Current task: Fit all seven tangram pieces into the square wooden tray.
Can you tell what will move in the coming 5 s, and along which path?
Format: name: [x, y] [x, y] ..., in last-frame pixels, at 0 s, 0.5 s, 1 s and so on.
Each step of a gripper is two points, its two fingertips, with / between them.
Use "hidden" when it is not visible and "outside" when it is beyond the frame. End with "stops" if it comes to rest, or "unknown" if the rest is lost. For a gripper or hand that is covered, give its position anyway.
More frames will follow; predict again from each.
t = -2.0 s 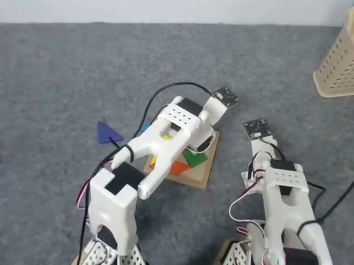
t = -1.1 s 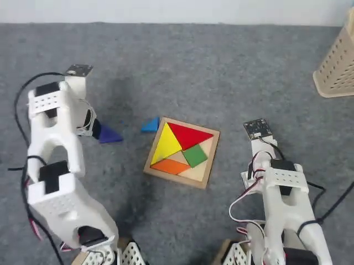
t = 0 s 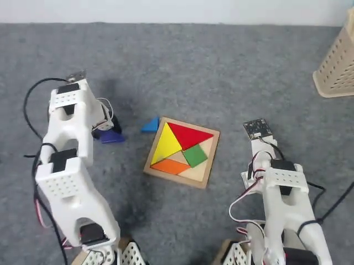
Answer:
dark purple-blue triangle: [110, 135] [113, 136] [116, 138] [119, 140] stops
small light blue triangle: [152, 126] [152, 126] [152, 126] [152, 126] [152, 126] [149, 126] [147, 126] [143, 128] [140, 130] stops
left gripper: [96, 137]/[120, 132] [100, 137]/[122, 135] [104, 137]/[124, 137] [107, 137]/[126, 140] [107, 138]/[127, 141] [119, 132]/[138, 137] [135, 124]/[153, 131] [137, 120]/[151, 128] [135, 120]/[146, 130] [132, 122]/[142, 136] [132, 123]/[142, 138]

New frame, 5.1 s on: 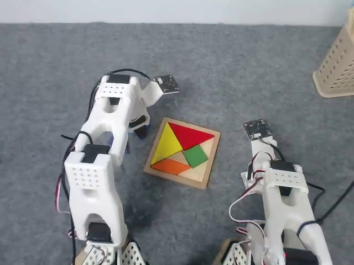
small light blue triangle: [139, 131] [138, 130] [136, 130] [134, 129] [135, 124] [138, 115] hidden hidden hidden hidden [209, 148]
left gripper: [132, 124]/[142, 139] [131, 123]/[143, 137] [130, 122]/[144, 135] [129, 122]/[143, 134] [131, 117]/[143, 127] [151, 118]/[162, 126] [190, 136]/[201, 144] [203, 143]/[214, 152] [202, 144]/[213, 152] [199, 139]/[212, 146] [196, 133]/[211, 140]

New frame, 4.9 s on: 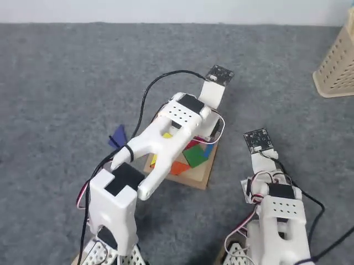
left gripper: [196, 133]/[211, 140] [199, 136]/[213, 143] [203, 139]/[215, 147] [204, 140]/[215, 149] [203, 140]/[214, 149] [203, 148]/[212, 156] [195, 137]/[204, 144] [188, 134]/[197, 140] [107, 130]/[119, 132] [97, 135]/[113, 136] [103, 138]/[123, 139]

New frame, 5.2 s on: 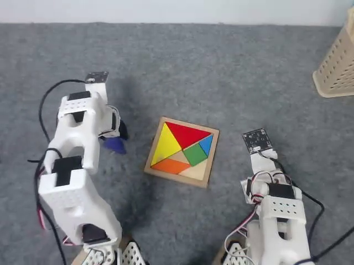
dark purple-blue triangle: [115, 143] [115, 143] [114, 145] [118, 147] [121, 150] [121, 151] [119, 151] [124, 147] [155, 146] [186, 153] [193, 167]
left gripper: [103, 139]/[126, 139] [96, 132]/[117, 131] [98, 146]/[122, 145] [106, 141]/[127, 142] [112, 140]/[130, 144] [109, 149]/[127, 154] [107, 147]/[124, 151] [116, 143]/[132, 149] [149, 141]/[164, 148] [184, 151]/[197, 162] [187, 157]/[199, 169]

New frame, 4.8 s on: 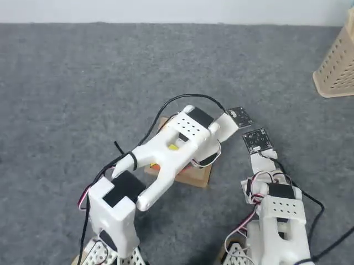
left gripper: [188, 156]/[200, 168] [186, 157]/[198, 170] [186, 153]/[200, 166] [197, 161]/[209, 171] [199, 161]/[210, 171] [195, 162]/[206, 171] [153, 162]/[164, 168] [110, 163]/[121, 166] [88, 165]/[99, 166] [94, 168]/[104, 170] [95, 168]/[105, 170]
right gripper: [254, 176]/[262, 174] [254, 176]/[262, 174] [254, 176]/[262, 174] [254, 176]/[262, 174] [254, 176]/[262, 174] [254, 176]/[262, 174] [254, 176]/[262, 174] [254, 176]/[262, 174] [255, 175]/[262, 173] [257, 177]/[265, 175] [259, 182]/[267, 180]

